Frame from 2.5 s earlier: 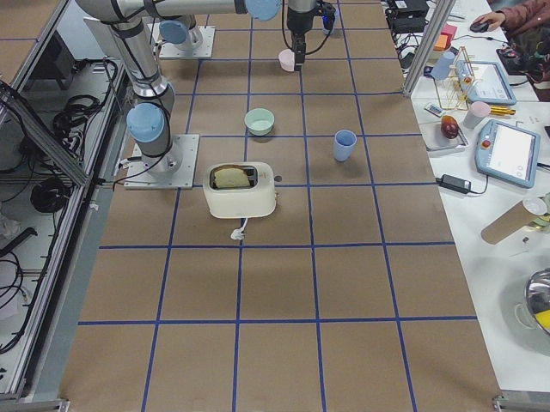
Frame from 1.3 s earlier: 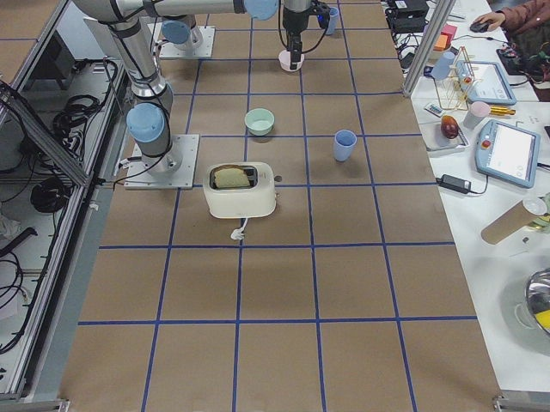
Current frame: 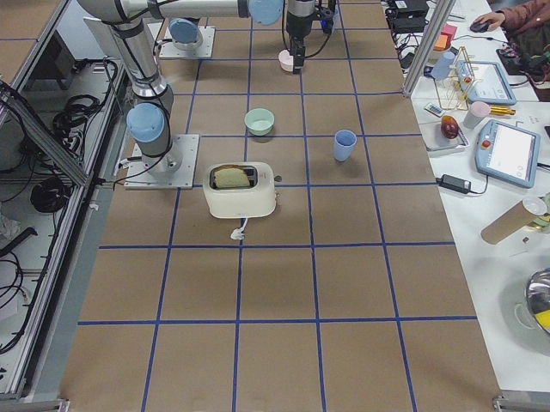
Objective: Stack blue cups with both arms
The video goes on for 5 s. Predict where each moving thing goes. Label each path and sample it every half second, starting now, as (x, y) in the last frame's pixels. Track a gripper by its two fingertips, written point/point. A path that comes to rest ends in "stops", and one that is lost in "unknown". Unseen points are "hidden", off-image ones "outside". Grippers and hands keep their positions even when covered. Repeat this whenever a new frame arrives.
blue cup: (345, 145) (345, 145) (345, 145) (345, 145) (345, 145) (345, 145) (343, 146) (342, 144) (340, 140) (338, 136) (335, 125)
blue cup: (330, 21) hidden hidden (322, 17) (310, 25) (297, 33) (278, 58) (268, 73) (265, 78) (262, 83) (262, 83)
robot's left gripper: (330, 11)/(330, 22) (331, 16)/(330, 25) (331, 18)/(331, 19) (326, 10)/(326, 11) (313, 11)/(313, 12) (300, 32)/(300, 32) (280, 58)/(280, 59) (267, 75)/(267, 75) (265, 77)/(265, 78) stops
robot's right gripper: (293, 58)/(296, 74) (311, 83)/(312, 100) (340, 99)/(344, 117) (350, 122)/(355, 141) (347, 134)/(352, 153) (342, 140)/(347, 158) (340, 145)/(344, 163) (340, 155)/(340, 156) (341, 151)/(341, 152) (340, 140)/(340, 141) (338, 132)/(339, 133)

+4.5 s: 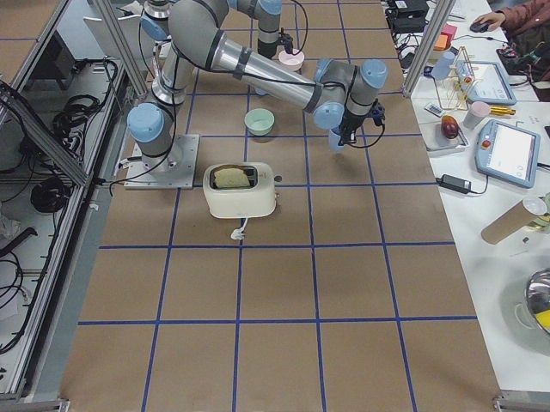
blue cup: (339, 136) (335, 125) (331, 114) (327, 102) (311, 80) (294, 57) (283, 56) (274, 56) (272, 59) stops
robot's left gripper: (266, 79)/(266, 79) (266, 79)/(266, 80) (280, 50)/(284, 61) (294, 2)/(299, 12) outside outside stops
robot's right gripper: (340, 140)/(340, 141) (338, 132)/(339, 133) (338, 131)/(338, 132) (331, 112)/(331, 113) (310, 81)/(311, 82) (298, 65)/(298, 66) (284, 62)/(284, 62) (277, 63)/(277, 64) (273, 67)/(273, 68) (270, 68)/(271, 69) (269, 71)/(270, 71)

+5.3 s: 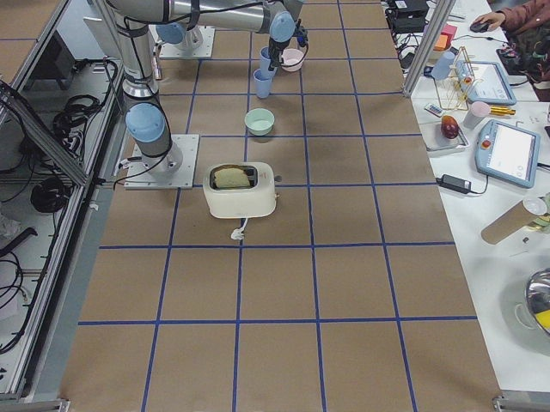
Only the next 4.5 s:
blue cup: (268, 63) (267, 62) (265, 61) (264, 64) (262, 69) (261, 74) stops
robot's right gripper: (270, 71)/(270, 71) (269, 68)/(269, 69) (267, 68)/(268, 68) (265, 70)/(265, 71) (264, 70)/(265, 74) (276, 57)/(280, 71) (289, 62)/(291, 76) (287, 62)/(286, 78) (283, 54)/(282, 70) (283, 51)/(281, 68)

